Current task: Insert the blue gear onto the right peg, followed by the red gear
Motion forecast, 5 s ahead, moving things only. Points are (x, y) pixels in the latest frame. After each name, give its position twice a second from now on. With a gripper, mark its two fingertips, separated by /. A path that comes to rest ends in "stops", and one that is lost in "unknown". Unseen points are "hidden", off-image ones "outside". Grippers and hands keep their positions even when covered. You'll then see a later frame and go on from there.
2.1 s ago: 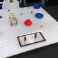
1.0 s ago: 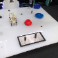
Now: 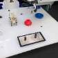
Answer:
blue gear: (39, 16) (39, 16) (40, 16) (41, 15) (42, 14) (42, 12) (43, 12) (43, 15) (42, 18) (41, 25) (40, 32)
gripper with green finger pads: (36, 12)/(47, 10) (35, 16)/(45, 14) (36, 18)/(46, 16) (37, 17)/(45, 16) (38, 16)/(46, 14) (38, 14)/(47, 13) (38, 14)/(47, 13) (38, 17)/(48, 15) (37, 21)/(48, 19) (35, 29)/(47, 26) (35, 35)/(47, 32)

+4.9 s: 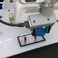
blue gear: (41, 32) (40, 32) (39, 32) (37, 33) (37, 34) (37, 33) (36, 36) (36, 37) stops
gripper with green finger pads: (35, 35)/(47, 32) (34, 35)/(46, 32) (33, 35)/(45, 33) (31, 36)/(43, 34) (31, 37)/(43, 35) (32, 36)/(43, 34) (31, 40)/(43, 37) (30, 40)/(45, 37) (32, 30)/(47, 27) (33, 22)/(47, 19) (30, 20)/(43, 17)

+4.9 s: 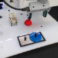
red gear: (28, 22) (28, 22) (28, 22) (28, 22) (28, 22) (28, 22) (28, 22) (28, 22) (28, 22) (29, 21) (29, 21)
gripper with green finger pads: (30, 19)/(44, 17) (27, 21)/(40, 19) (26, 21)/(39, 19) (25, 21)/(38, 19) (24, 22)/(37, 19) (22, 22)/(35, 20) (21, 25)/(35, 23) (22, 25)/(34, 23) (23, 24)/(33, 23) (25, 23)/(33, 22) (25, 23)/(33, 21)

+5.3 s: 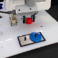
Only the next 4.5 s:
red gear: (29, 21) (31, 22) (34, 27) (34, 30) (35, 32) (35, 31) (35, 31) (36, 31) (36, 31) (37, 31)
gripper with green finger pads: (25, 23)/(33, 21) (27, 24)/(35, 23) (29, 29)/(38, 27) (30, 32)/(38, 30) (31, 34)/(39, 32) (31, 33)/(39, 31) (31, 34)/(39, 32) (31, 33)/(40, 32) (32, 34)/(40, 32) (33, 34)/(41, 32)

